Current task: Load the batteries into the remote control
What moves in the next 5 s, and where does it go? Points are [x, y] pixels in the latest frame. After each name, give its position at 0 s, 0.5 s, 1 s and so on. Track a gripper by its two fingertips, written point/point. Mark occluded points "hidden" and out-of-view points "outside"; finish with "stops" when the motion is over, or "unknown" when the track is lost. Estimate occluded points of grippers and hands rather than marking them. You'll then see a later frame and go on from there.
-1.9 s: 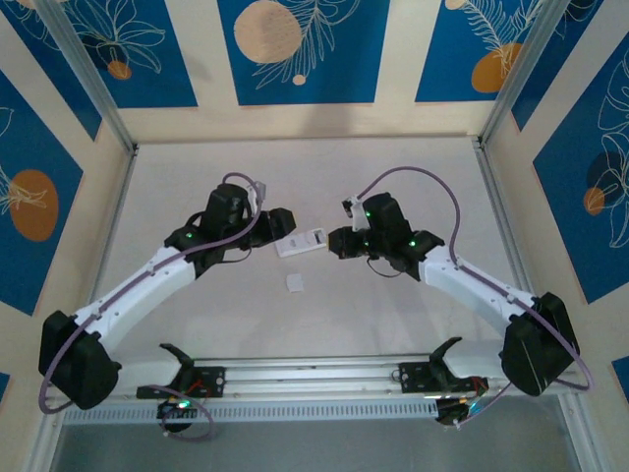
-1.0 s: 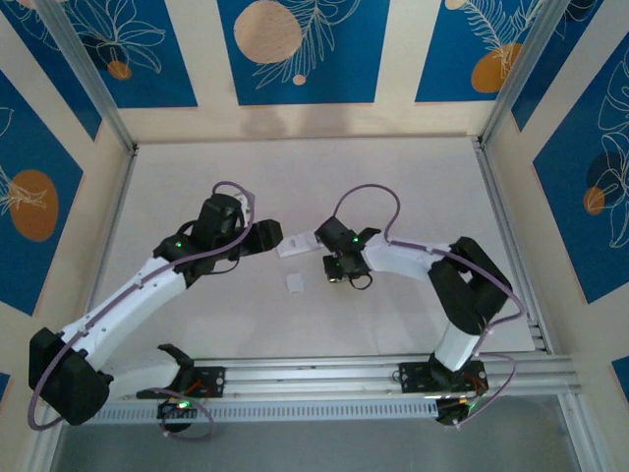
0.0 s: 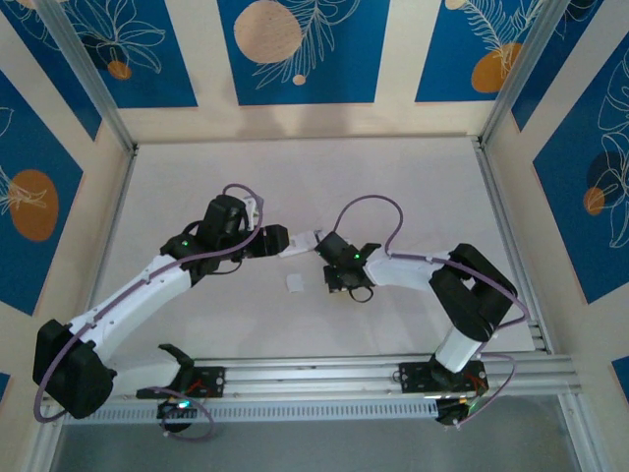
robot's left gripper: [267, 240]/[287, 238] [260, 235]/[284, 241] [251, 244]/[279, 253] [250, 243]/[279, 253] [249, 243]/[278, 253] [249, 245]/[279, 254] [250, 246]/[279, 255] [249, 246]/[279, 255] [250, 247]/[280, 255] [250, 247]/[280, 255] [261, 232]/[292, 242]
robot's right gripper: [337, 280]/[341, 279] [334, 238]/[336, 238] [323, 236]/[324, 236] [323, 240]/[324, 240] [322, 241]/[324, 241] [319, 238]/[324, 238] [319, 237]/[323, 236] [319, 236]/[323, 236] [319, 237]/[324, 236] [317, 238]/[324, 238] [328, 237]/[336, 236]

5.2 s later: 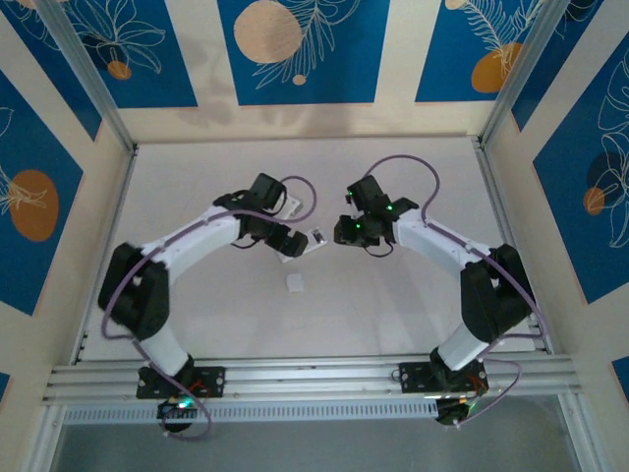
robot's left gripper: [272, 230]/[299, 246] [280, 244]/[296, 260] stops
robot's right gripper: [338, 238]/[346, 238] [327, 243]/[333, 245] [320, 239]/[325, 240] stops

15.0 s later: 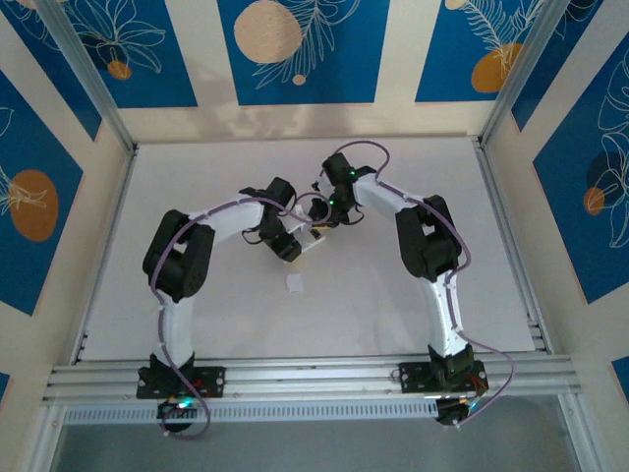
small dark battery: [316, 234] [316, 234] [316, 234] [315, 242] [314, 248] hidden hidden hidden hidden hidden [314, 248]
robot's left gripper: [283, 246]/[293, 256] [283, 246]/[293, 256] [281, 245]/[291, 257] [269, 222]/[278, 248] [251, 207]/[273, 229] [222, 237]/[254, 240] [213, 249]/[245, 252] [212, 251]/[244, 256] [211, 252]/[244, 260] [210, 256]/[244, 263] [217, 255]/[249, 263]
robot's right gripper: [311, 226]/[315, 227] [311, 232]/[314, 232] [329, 218]/[333, 219] [346, 235]/[350, 236] [325, 257]/[334, 259] [283, 279]/[304, 280] [284, 267]/[303, 286] [284, 269]/[301, 296] [288, 275]/[299, 294] [301, 282]/[311, 292] [325, 244]/[338, 238]

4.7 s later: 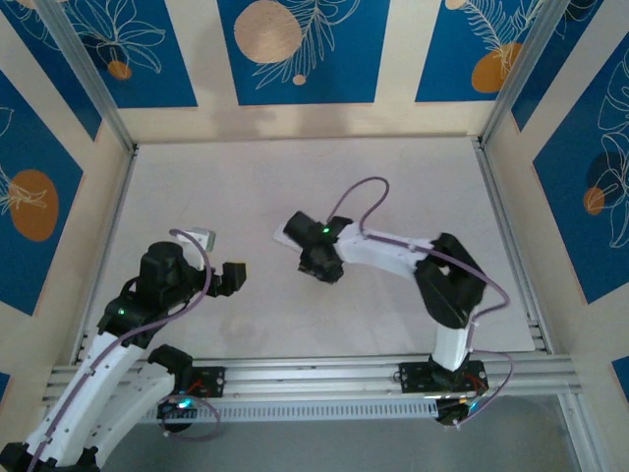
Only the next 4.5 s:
robot's left gripper: [210, 256]/[243, 264] [221, 255]/[252, 264] [221, 257]/[251, 265] [221, 258]/[251, 265] [222, 258]/[252, 265] [222, 259]/[252, 266] [222, 260]/[252, 266] [236, 237]/[265, 233] [243, 221]/[271, 217] [244, 224]/[270, 223]
robot's right gripper: [311, 269]/[324, 274] [323, 246]/[332, 237] [318, 251]/[324, 240] [316, 254]/[322, 242] [320, 255]/[326, 242] [320, 258]/[326, 242] [317, 258]/[324, 240] [326, 231]/[348, 224] [321, 253]/[340, 264] [320, 255]/[335, 267]

